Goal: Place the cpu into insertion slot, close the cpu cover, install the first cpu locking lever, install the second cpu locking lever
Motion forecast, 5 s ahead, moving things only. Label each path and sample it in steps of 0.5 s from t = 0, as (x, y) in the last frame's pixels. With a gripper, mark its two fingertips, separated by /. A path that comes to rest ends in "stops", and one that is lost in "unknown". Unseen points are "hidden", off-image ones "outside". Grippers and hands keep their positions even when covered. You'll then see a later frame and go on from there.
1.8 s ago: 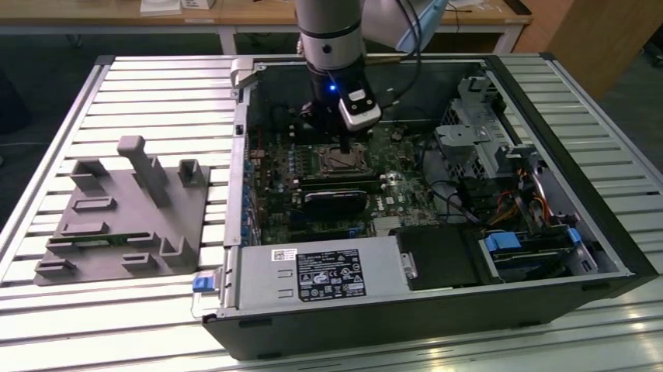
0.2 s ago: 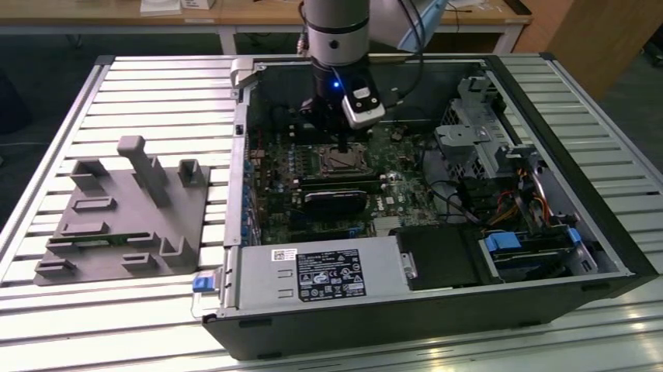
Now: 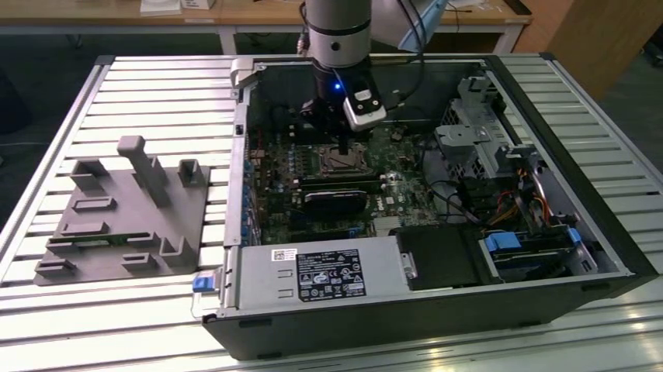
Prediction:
gripper: (345, 157)/(345, 157) (347, 161)/(346, 161) (347, 162)/(347, 162) (347, 163)/(347, 163) (348, 167)/(348, 167) (347, 169)/(346, 169) (342, 169)/(342, 169) (341, 172)/(341, 172) stops

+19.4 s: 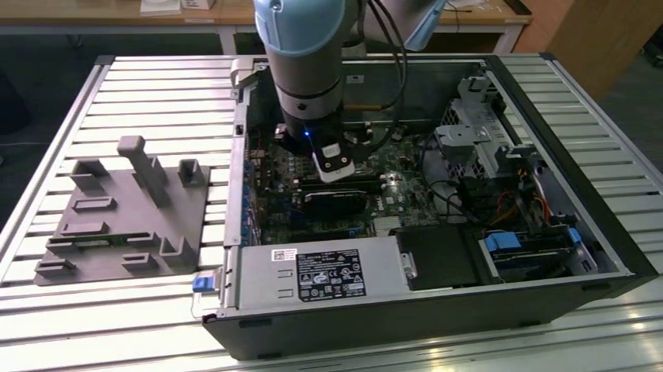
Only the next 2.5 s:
gripper: (322, 172)/(321, 172) (330, 172)/(329, 172) (336, 171)/(336, 171) (341, 170)/(341, 170) (344, 167)/(343, 167) (345, 165)/(344, 165)

